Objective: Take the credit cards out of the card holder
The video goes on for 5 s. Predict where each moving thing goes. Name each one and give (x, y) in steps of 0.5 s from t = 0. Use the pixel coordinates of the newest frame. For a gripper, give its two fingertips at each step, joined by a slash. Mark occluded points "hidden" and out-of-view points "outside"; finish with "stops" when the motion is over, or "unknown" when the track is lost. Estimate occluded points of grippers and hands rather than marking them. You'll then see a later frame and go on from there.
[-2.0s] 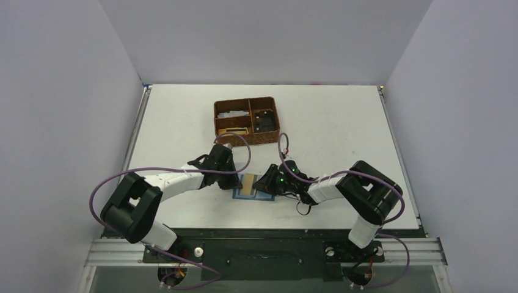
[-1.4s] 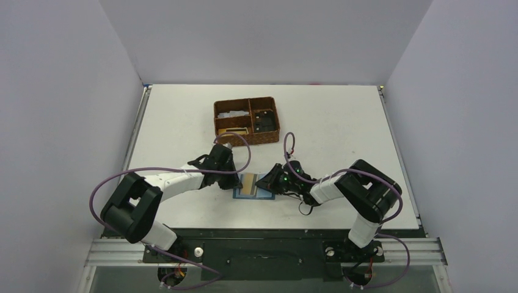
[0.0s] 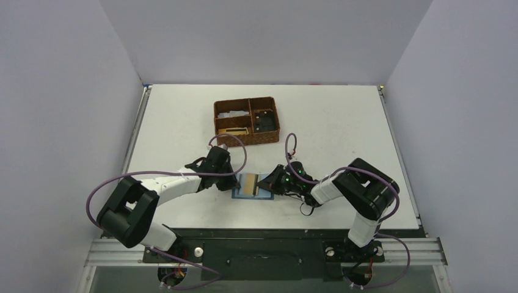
gold card with black stripe: (251, 185) (253, 185) (257, 186) (261, 187) (264, 187) (264, 183) (262, 175) (256, 168) (253, 166) stops
robot's left gripper: (240, 186)/(240, 186) (239, 186)/(239, 186) (238, 186)/(238, 186) (235, 187)/(235, 187) (234, 188)/(234, 188) (236, 177)/(241, 175) (242, 173)/(248, 170) (248, 168)/(252, 164) (252, 164)/(254, 162) stops
robot's right gripper: (258, 184)/(258, 184) (260, 185)/(260, 185) (264, 186)/(264, 186) (267, 187)/(267, 187) (269, 186)/(269, 186) (269, 183)/(269, 183) (267, 174)/(267, 174) (262, 167)/(262, 167) (260, 165)/(260, 165) (257, 165)/(260, 167) (258, 161)/(267, 166)

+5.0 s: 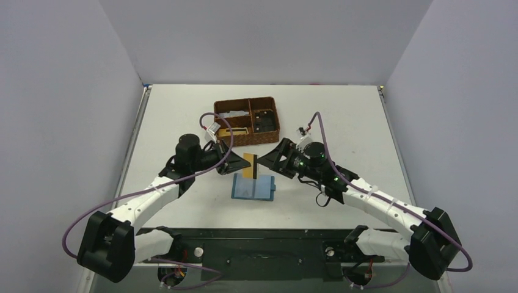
gold card with black stripe: (250, 166) (244, 143) (235, 123) (232, 129) (233, 123) (233, 121) (232, 125) stops
robot's left gripper: (250, 163)/(250, 163) (244, 141)/(244, 141) (235, 119)/(235, 119) (233, 126)/(233, 126) (232, 120)/(232, 120) (232, 118)/(232, 118) (232, 121)/(232, 121) (231, 124)/(233, 121) (230, 121)/(235, 114) (228, 127)/(235, 121) (222, 154)/(230, 148)
robot's right gripper: (258, 161)/(267, 166) (284, 141)/(298, 149) (307, 129)/(322, 139) (325, 128)/(341, 137) (325, 117)/(341, 125) (323, 115)/(339, 122) (324, 125)/(340, 131) (324, 124)/(339, 131) (324, 121)/(339, 128) (315, 122)/(330, 128) (287, 140)/(305, 143)

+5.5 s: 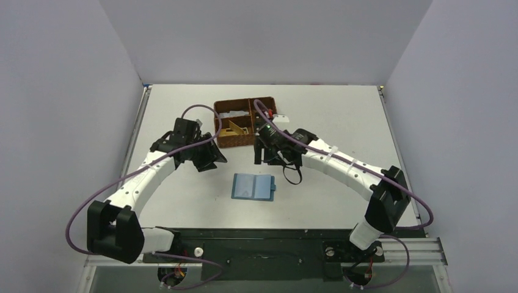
robot's left gripper: (218, 166)/(226, 161) (215, 178)/(223, 174) (214, 182)/(222, 178) (214, 182)/(222, 178) (215, 182)/(222, 178) (219, 184)/(226, 180) (226, 185)/(229, 184) (233, 186)/(233, 186) (236, 186)/(236, 186) (240, 186)/(240, 186) (243, 186)/(243, 186)
robot's right gripper: (258, 161)/(276, 161) (241, 177)/(258, 177) (239, 181)/(255, 181) (239, 187)/(253, 186) (242, 187)/(251, 186) (249, 186)/(249, 186) (249, 186)/(249, 186) (247, 186)/(247, 186) (247, 186)/(247, 186) (247, 186)/(247, 186) (251, 184)/(258, 184)

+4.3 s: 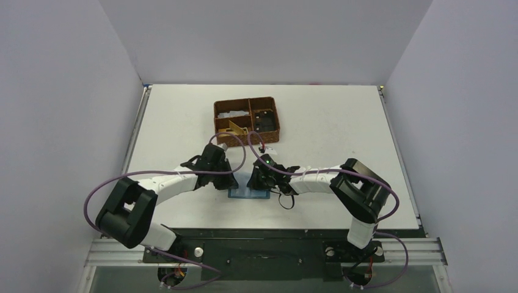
robot's left gripper: (239, 186)/(239, 186) (242, 186)/(242, 186) (250, 185)/(250, 185) (262, 188)/(262, 188) (257, 177)/(257, 177) (234, 179)/(240, 178) (235, 184)/(239, 183) (237, 185)/(240, 184) (241, 188)/(242, 188) (243, 186)/(243, 186) (245, 186)/(245, 186)
robot's right gripper: (247, 186)/(247, 186) (249, 186)/(254, 186) (261, 175)/(270, 177) (277, 178)/(287, 181) (270, 178)/(280, 180) (249, 182)/(261, 184) (244, 182)/(252, 184) (248, 184)/(254, 185) (248, 184)/(254, 186) (251, 182)/(255, 184) (255, 183)/(257, 184)

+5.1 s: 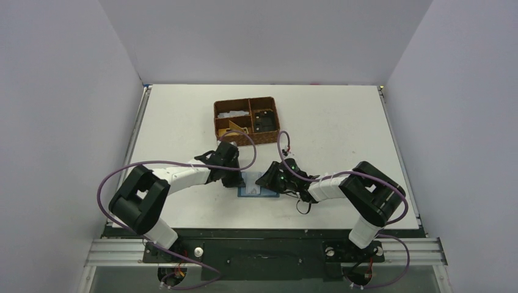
robot's right gripper: (256, 183)/(258, 184) (258, 185)/(260, 186) (260, 185)/(262, 186) (261, 185)/(261, 185) (262, 185)/(262, 185) (267, 185)/(267, 185) (270, 185)/(270, 185) (269, 184)/(270, 185) (262, 186)/(264, 187) (262, 187)/(262, 187) (269, 187)/(269, 187)

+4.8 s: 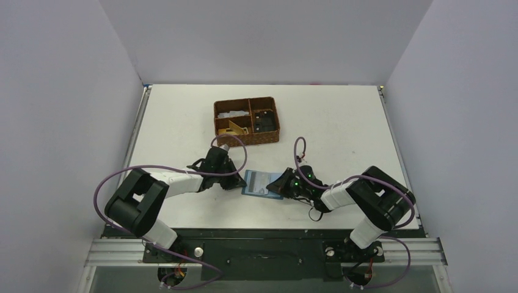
silver-white card: (261, 184) (261, 185) (262, 185) (268, 185) (273, 183) (270, 173) (263, 165) (257, 164) (251, 163) (247, 158) (241, 139)
blue card holder: (264, 185) (261, 185) (259, 186) (258, 187) (255, 188) stops
robot's left gripper: (245, 185)/(245, 185) (244, 185)/(244, 185) (240, 190)/(240, 190) (239, 191)/(239, 191) (237, 192)/(237, 192) (235, 178)/(241, 175) (245, 172)/(250, 168) (251, 163)/(253, 159) (253, 160)/(253, 160) (251, 162)/(251, 162) (241, 130)/(241, 130)
robot's right gripper: (267, 187)/(267, 187) (269, 187)/(269, 187) (270, 188)/(270, 188) (274, 187)/(274, 187) (280, 187)/(280, 187) (276, 176)/(276, 176) (269, 164)/(269, 164) (260, 161)/(260, 161) (256, 165)/(257, 165) (264, 160)/(275, 165) (279, 150)/(293, 156)

